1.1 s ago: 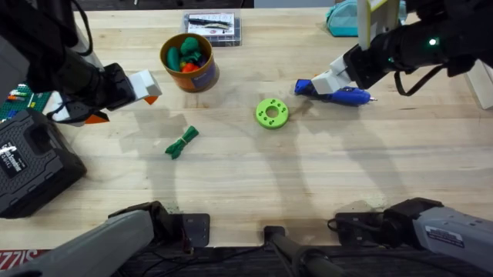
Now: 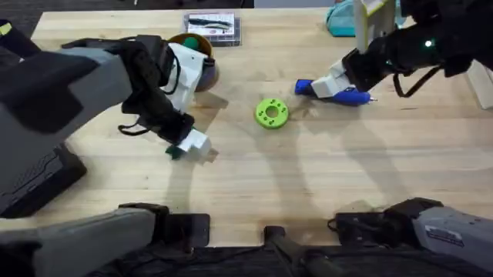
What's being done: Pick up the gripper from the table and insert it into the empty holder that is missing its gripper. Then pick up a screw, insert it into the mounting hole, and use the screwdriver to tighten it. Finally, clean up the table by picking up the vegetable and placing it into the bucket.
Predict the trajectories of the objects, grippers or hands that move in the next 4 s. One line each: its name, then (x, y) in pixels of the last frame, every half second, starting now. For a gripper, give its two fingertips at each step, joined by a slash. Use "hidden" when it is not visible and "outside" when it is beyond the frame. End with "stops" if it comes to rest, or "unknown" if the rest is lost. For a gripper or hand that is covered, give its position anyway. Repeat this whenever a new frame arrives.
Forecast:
green toy asparagus bundle: (182, 142) (180, 84) (179, 25) (186, 30) (196, 52) (198, 56) stops
left gripper: (190, 146)/(176, 137) (187, 90)/(174, 83) (184, 34)/(172, 29) (183, 30)/(155, 27) (183, 40)/(134, 39) (178, 49)/(124, 47) (181, 50)/(125, 46) (179, 54)/(124, 47) (179, 64)/(125, 59)
right gripper: (317, 93)/(351, 65) (317, 93)/(351, 65) (317, 93)/(351, 65) (318, 96)/(353, 68) (319, 99)/(355, 72) (327, 87)/(368, 64) (327, 88)/(368, 65) (339, 85)/(385, 72) (349, 87)/(395, 80)

